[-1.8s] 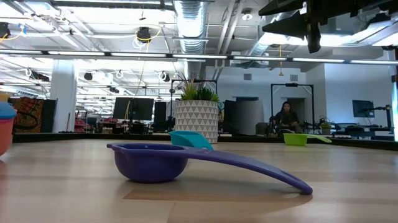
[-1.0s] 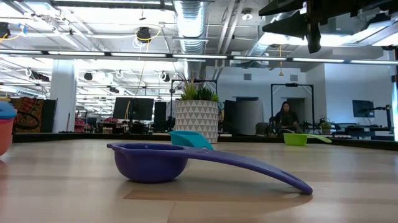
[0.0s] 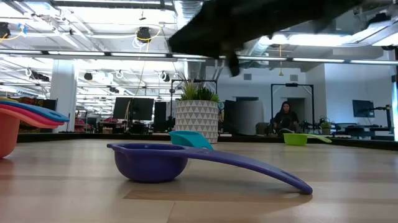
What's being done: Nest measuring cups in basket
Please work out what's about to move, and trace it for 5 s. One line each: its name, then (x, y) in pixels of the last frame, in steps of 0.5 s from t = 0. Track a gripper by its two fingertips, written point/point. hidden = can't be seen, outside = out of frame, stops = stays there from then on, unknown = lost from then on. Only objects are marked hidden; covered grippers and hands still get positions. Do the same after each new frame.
coral measuring cup: (12, 130) (12, 132) (13, 133) (14, 137) stops
blue measuring cup: (24, 113) (25, 114) (26, 115) (22, 116) (16, 119) stops
yellow measuring cup: (6, 103) (7, 106) (12, 108) (12, 108) (16, 108) stops
robot's left gripper: outside outside outside outside outside outside (34, 46)/(33, 43) (84, 72)/(84, 71) (94, 73)/(94, 72) (108, 76)/(109, 75) (113, 81)/(114, 80)
robot's right gripper: (164, 46)/(167, 51) (96, 102)/(97, 102) (74, 124)/(74, 124) (49, 117)/(50, 117) (45, 113)/(45, 113) (110, 91)/(111, 91) (199, 92)/(199, 93) (247, 73)/(247, 74) (272, 79)/(274, 81) (275, 82)/(277, 84) (276, 86)/(278, 87)

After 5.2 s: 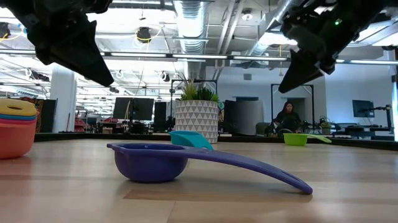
robot's left gripper: (113, 81)/(114, 80) (112, 81)/(113, 81) (113, 82)/(113, 81) (118, 81)/(119, 81) (123, 87)/(124, 87) stops
robot's right gripper: (278, 91)/(280, 92) (290, 89)/(292, 89) (301, 111)/(307, 110) (293, 121)/(301, 122) (294, 139)/(301, 138) (290, 131)/(295, 131) (297, 134)/(307, 133) (301, 135)/(305, 135) (300, 135)/(304, 135) (296, 135)/(301, 136) (296, 135)/(301, 135)

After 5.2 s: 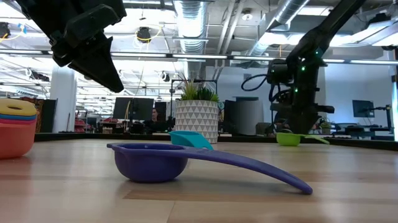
green measuring cup: (293, 139) (286, 131) (239, 80) (181, 22) (159, 10) (151, 11) (119, 12) (50, 38) (12, 69) (10, 93) (12, 100)
robot's left gripper: (123, 88)/(124, 88) (122, 89)/(123, 89) (134, 76)/(135, 76) (146, 24)/(149, 22) (147, 22)/(152, 16) (150, 21)/(150, 21) (122, 0)/(122, 0) outside outside outside outside
robot's right gripper: (295, 140)/(302, 140) (290, 139)/(290, 139) (240, 92)/(241, 92) (176, 11)/(176, 12) (156, 15)/(156, 16) (157, 9)/(157, 11) outside/(148, 1) outside outside stops

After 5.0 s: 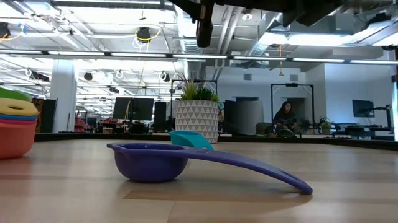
pink measuring cup: (16, 127) (16, 127) (16, 127) (16, 126) (19, 125) (21, 124) stops
blue measuring cup: (16, 119) (16, 119) (16, 119) (17, 118) (20, 117) (23, 116) stops
yellow measuring cup: (16, 110) (17, 110) (18, 110) (19, 110) (22, 110) (24, 111) stops
green measuring cup: (12, 100) (11, 102) (10, 103) (12, 104) (18, 105) (25, 106) (29, 107) stops
robot's left gripper: outside outside outside outside outside outside (13, 67)/(11, 57) (59, 66)/(58, 59) (109, 79)/(112, 76) (158, 81)/(163, 79) (167, 94)/(174, 92)
robot's right gripper: outside outside outside (147, 64)/(156, 82) (100, 107)/(110, 115) (83, 116)/(94, 123) (158, 85)/(166, 88) (202, 118)/(209, 117) (218, 124)/(226, 121) (258, 90)/(264, 95) (277, 34)/(280, 44)

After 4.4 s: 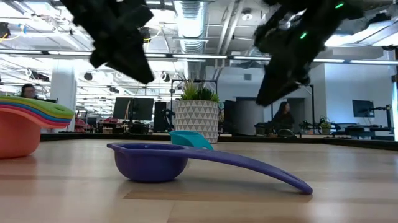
coral measuring cup: (21, 133) (21, 133) (21, 133) (21, 133) (21, 133) (21, 133) (21, 133) (21, 133) (18, 131) (24, 126) (31, 123)
blue measuring cup: (24, 115) (24, 115) (24, 115) (24, 115) (24, 115) (24, 115) (24, 115) (24, 115) (24, 113) (24, 118) (25, 123)
yellow measuring cup: (26, 111) (26, 111) (26, 111) (26, 111) (26, 111) (26, 111) (26, 111) (26, 111) (25, 109) (23, 116) (22, 125)
green measuring cup: (29, 107) (29, 107) (29, 107) (29, 107) (29, 107) (29, 107) (29, 107) (29, 107) (27, 105) (23, 116) (20, 128)
teal measuring cup: (188, 141) (188, 141) (188, 140) (184, 140) (180, 139) (163, 131) (96, 95) (28, 59) hidden hidden (4, 73)
robot's left gripper: (151, 81)/(155, 79) (165, 88)/(172, 86) (179, 124)/(187, 123) (172, 133)/(181, 133) (171, 137)/(172, 137) (167, 131)/(167, 131) (107, 78)/(107, 78) (17, 46)/(17, 46) outside outside outside
robot's right gripper: (256, 105)/(262, 107) (275, 42)/(278, 52) (281, 21)/(282, 33) (284, 26)/(285, 36) (283, 28)/(285, 38) (283, 28)/(285, 37) (280, 24)/(282, 33) (278, 23)/(280, 32) (277, 20)/(279, 30) (262, 33)/(266, 42) (260, 31)/(264, 40)

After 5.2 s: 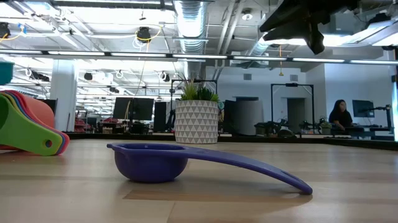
coral measuring cup: (31, 123) (31, 123) (31, 123) (31, 123) (31, 123) (31, 123) (33, 123) (29, 126) (27, 127) (28, 130) (29, 132)
pink measuring cup: (27, 123) (27, 123) (27, 123) (27, 123) (27, 123) (28, 123) (35, 119) (27, 115) (23, 114) (25, 119) (31, 121)
blue measuring cup: (25, 123) (25, 123) (25, 123) (25, 123) (25, 123) (25, 123) (34, 116) (26, 108) (21, 104) (25, 110) (32, 113)
yellow measuring cup: (22, 125) (22, 125) (22, 125) (22, 125) (22, 125) (22, 125) (34, 113) (24, 103) (20, 97) (24, 104) (32, 108)
green measuring cup: (20, 128) (20, 128) (20, 128) (20, 128) (20, 128) (21, 128) (34, 111) (24, 97) (18, 91) (22, 98) (32, 103)
teal measuring cup: (4, 73) (11, 53) (12, 55) (12, 57) (13, 57) (14, 57) (11, 52) (15, 28) (19, 12) (20, 9) (23, 9)
robot's left gripper: outside (1, 44)/(1, 44) (9, 46)/(9, 46) (9, 46)/(9, 46) (9, 46)/(9, 46) (11, 46)/(11, 46) (5, 42)/(5, 42) (21, 4)/(21, 4) (23, 3)/(23, 3) (23, 3)/(23, 3) (28, 3)/(28, 3)
robot's right gripper: (259, 30)/(263, 39) (208, 28)/(210, 43) (111, 38)/(127, 59) (48, 100)/(74, 109) (35, 124)/(65, 131) (32, 149)/(62, 155) (27, 137)/(32, 142) outside outside/(10, 119) (25, 113)/(44, 153) (109, 125)/(124, 138)

